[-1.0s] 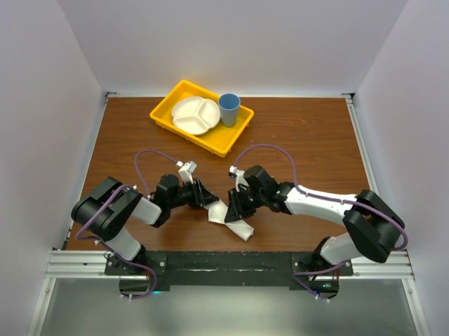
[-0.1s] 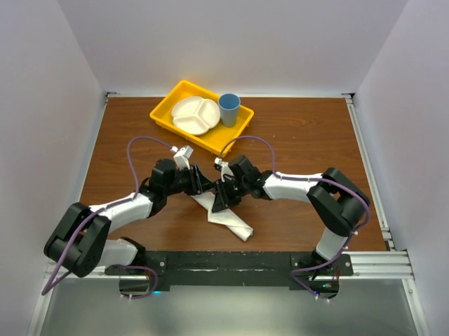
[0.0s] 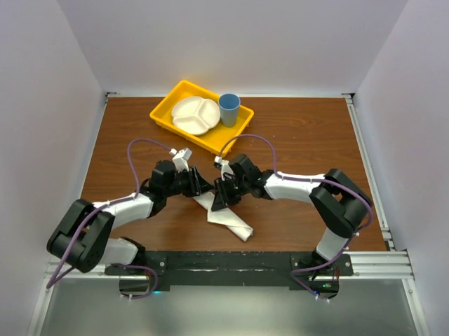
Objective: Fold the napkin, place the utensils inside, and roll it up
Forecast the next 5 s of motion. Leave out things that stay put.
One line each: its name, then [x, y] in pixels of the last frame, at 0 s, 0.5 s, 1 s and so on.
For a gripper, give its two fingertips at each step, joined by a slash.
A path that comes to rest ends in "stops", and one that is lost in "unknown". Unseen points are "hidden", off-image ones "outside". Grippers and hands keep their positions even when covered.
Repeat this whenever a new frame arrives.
robot's left gripper: [209, 187]/[213, 187] [206, 191]/[210, 191] [205, 179]/[210, 180] [191, 180]/[198, 180] [181, 181]/[188, 182] [181, 178]/[188, 178] [182, 204]/[195, 196] [211, 223]/[225, 209] [215, 225]/[229, 207] [217, 223]/[230, 206] [217, 222]/[228, 207]
robot's right gripper: [212, 209]/[214, 208] [221, 214]/[223, 213] [234, 226]/[237, 225] [222, 208]/[238, 197] [216, 225]/[230, 207] [215, 224]/[230, 206] [218, 200]/[240, 187] [253, 175]/[278, 167] [262, 185]/[287, 175] [265, 186]/[290, 175] [266, 186]/[291, 176]

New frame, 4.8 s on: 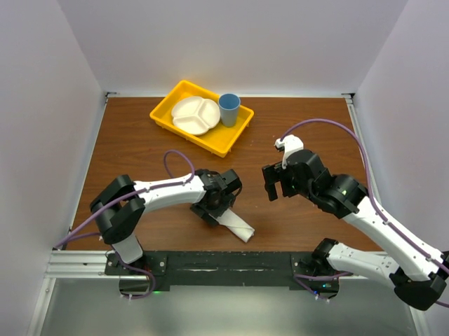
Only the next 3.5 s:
rolled white napkin: [222, 216] [222, 216] [220, 212] [183, 188] [154, 168] [137, 155] [139, 164] [139, 164]
robot's left gripper: [218, 223]/[230, 207] [215, 222]/[225, 207] [214, 215]/[220, 206] [180, 192]/[184, 185] [143, 167]/[145, 160] [135, 164]/[139, 146] [146, 172]/[156, 151] [207, 177]/[230, 172]

